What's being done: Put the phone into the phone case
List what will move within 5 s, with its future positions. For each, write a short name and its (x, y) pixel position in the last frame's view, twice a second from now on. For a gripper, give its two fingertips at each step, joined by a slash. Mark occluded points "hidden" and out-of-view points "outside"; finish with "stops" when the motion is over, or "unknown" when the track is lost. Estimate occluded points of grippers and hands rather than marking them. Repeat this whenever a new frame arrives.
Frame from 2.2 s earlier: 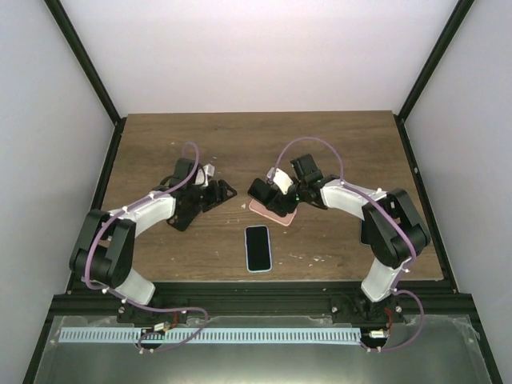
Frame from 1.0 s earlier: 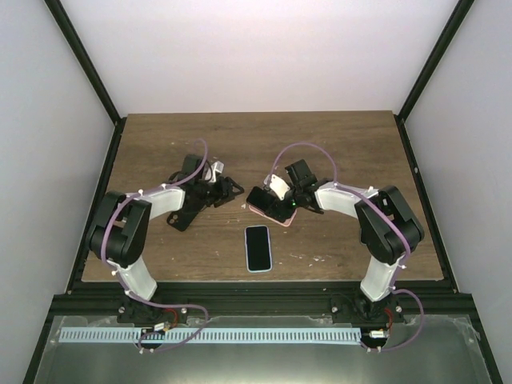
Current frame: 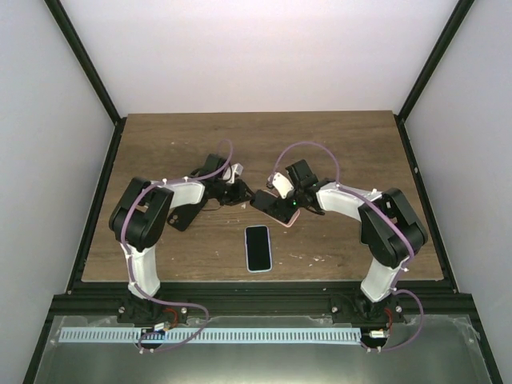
pink phone case: (277, 208) (277, 208) (276, 208) (276, 208) (275, 208) (273, 207) (273, 207) (272, 208) (267, 210) stops
robot's left gripper: (249, 197)/(254, 196) (250, 197)/(256, 195) (253, 194)/(257, 193) (251, 196)/(255, 195) (256, 192)/(256, 192) (253, 193)/(258, 192) (246, 195)/(254, 193) (249, 203)/(256, 200) (250, 210)/(256, 207) stops
robot's right gripper: (269, 213)/(283, 198) (271, 208)/(290, 200) (286, 217)/(300, 223) (288, 215)/(297, 221) (287, 214)/(295, 218) (284, 218)/(292, 223) (280, 195)/(300, 198) (271, 202)/(288, 203) (267, 207)/(281, 211) (265, 204)/(276, 211) (264, 204)/(274, 212)

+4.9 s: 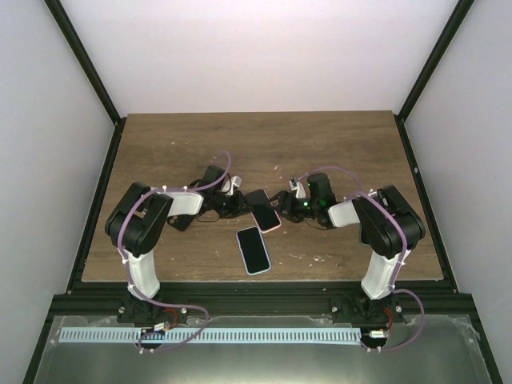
black phone: (263, 210) (262, 211) (260, 211) (259, 210) (259, 198) (259, 192) (260, 196) (258, 201) (257, 202) (256, 191) (255, 179)
pink phone case: (263, 211) (262, 212) (260, 211) (259, 211) (259, 199) (259, 193) (260, 196) (258, 201) (257, 202) (256, 191) (255, 179)
robot's left gripper: (251, 210)/(253, 209) (249, 212)/(254, 210) (249, 212)/(251, 211) (248, 212)/(250, 211) (240, 191)/(248, 185) (239, 180)/(243, 178) (240, 177)/(240, 177) (242, 180)/(242, 180) (240, 178)/(239, 178) (240, 177)/(241, 178) (242, 195)/(244, 194)
robot's right gripper: (264, 204)/(275, 212) (260, 205)/(272, 211) (260, 202)/(269, 207) (262, 205)/(264, 206) (264, 199)/(265, 200) (266, 185)/(266, 184) (266, 192)/(266, 191) (261, 194)/(261, 194) (261, 195)/(260, 194) (259, 193)/(259, 192) (261, 172)/(261, 172)

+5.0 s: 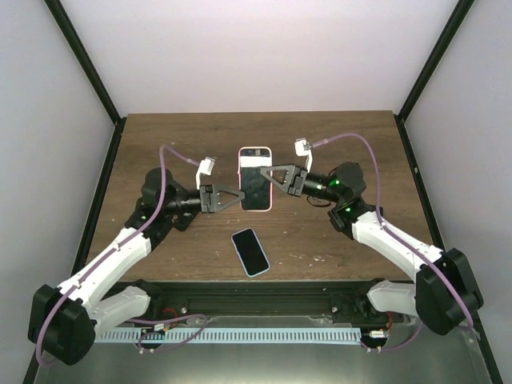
black phone: (255, 178) (257, 170) (256, 173) (258, 179) (262, 186) (271, 191) (276, 196) (280, 200) stops
pink phone case: (255, 178) (257, 170) (256, 173) (258, 179) (262, 186) (271, 191) (276, 196) (280, 200) stops
black phone case: (187, 210) (187, 210) (187, 210) (187, 210) (187, 210) (187, 210) (187, 210) (187, 210) (187, 210) (188, 211) (199, 213)
robot's left gripper: (243, 196)/(244, 195) (244, 199)/(244, 199) (241, 198)/(245, 198) (246, 196)/(246, 196) (229, 199)/(244, 198) (212, 200)/(232, 197) (199, 204)/(222, 197) (180, 200)/(203, 189) (171, 201)/(188, 187) (170, 202)/(189, 190) (181, 215)/(199, 201)
robot's right gripper: (261, 170)/(261, 169) (263, 161)/(264, 161) (262, 164)/(262, 164) (260, 170)/(261, 171) (265, 178)/(267, 178) (283, 181)/(285, 182) (279, 191)/(281, 192) (280, 190)/(288, 194) (281, 182)/(303, 189) (296, 177)/(320, 183) (341, 161)/(369, 168)

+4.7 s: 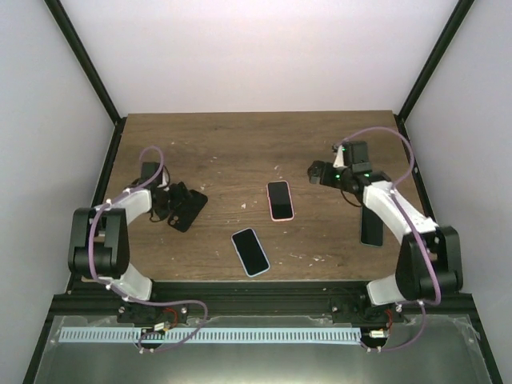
black phone case: (188, 211) (208, 214) (221, 215) (222, 214) (224, 211) (231, 197) (231, 195) (232, 196) (234, 200) (246, 209) (250, 212)
dark teal-edged phone: (371, 226) (371, 226) (371, 226) (371, 226) (370, 225) (367, 225) (365, 223) (363, 216) (360, 217) (355, 217) (353, 217)
robot's left gripper: (173, 209)/(191, 195) (201, 221)/(218, 208) (216, 227)/(232, 214) (215, 228)/(231, 216) (221, 229)/(237, 217) (236, 201)/(251, 189) (223, 164)/(242, 155) (216, 173)/(237, 167) (211, 192)/(230, 186) (231, 224)/(243, 218) (226, 203)/(243, 200)
robot's right gripper: (309, 171)/(335, 176) (362, 166)/(390, 177) (362, 198)/(387, 212) (362, 205)/(387, 218) (357, 205)/(380, 216) (351, 209)/(377, 218) (353, 210)/(375, 216) (349, 202)/(375, 210) (350, 204)/(372, 210) (343, 205)/(364, 211) (339, 204)/(362, 210)

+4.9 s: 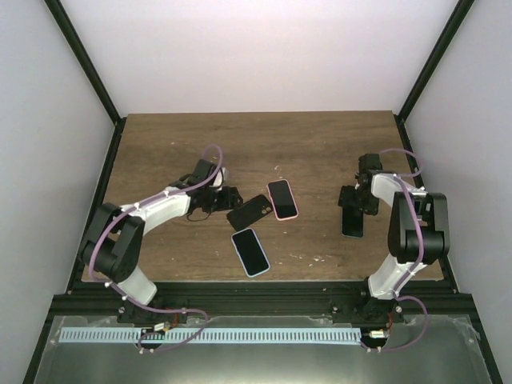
dark teal-edged phone: (353, 217) (351, 217) (347, 218) (341, 220) (331, 218) (308, 209) (290, 203) (284, 199) (276, 197) (267, 195) (249, 199)
robot's left gripper: (225, 204)/(242, 201) (229, 206)/(244, 205) (234, 208)/(237, 207) (233, 208)/(241, 208) (234, 196)/(246, 198) (241, 199)/(241, 199) (238, 195)/(246, 196) (236, 202)/(244, 204) (237, 205)/(237, 205) (234, 211)/(239, 208) (210, 208)/(224, 197)
robot's right gripper: (341, 204)/(363, 210) (334, 208)/(361, 213) (335, 210)/(357, 215) (330, 212)/(351, 217) (322, 209)/(343, 214) (298, 200)/(318, 204) (277, 191)/(297, 195) (277, 187)/(296, 193) (275, 186)/(293, 192) (255, 184)/(275, 188) (237, 189)/(256, 192)

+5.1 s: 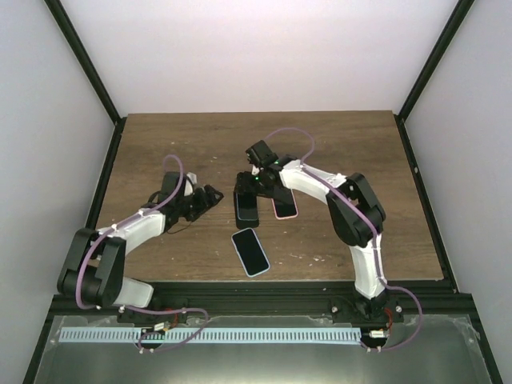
robot's left gripper: (208, 206)/(223, 195) (209, 208)/(221, 199) (213, 211)/(223, 203) (217, 204)/(225, 197) (226, 197)/(231, 193) (236, 202)/(239, 200) (240, 200)/(241, 200) (240, 201)/(241, 200) (237, 204)/(244, 201) (242, 174)/(249, 171) (245, 180)/(250, 178)
robot's right gripper: (236, 191)/(255, 193) (235, 195)/(256, 197) (235, 196)/(256, 197) (236, 198)/(260, 199) (249, 200)/(263, 202) (249, 200)/(260, 201) (252, 202)/(260, 203) (252, 201)/(261, 203) (254, 202)/(265, 204) (259, 223)/(278, 218) (261, 233)/(280, 226)

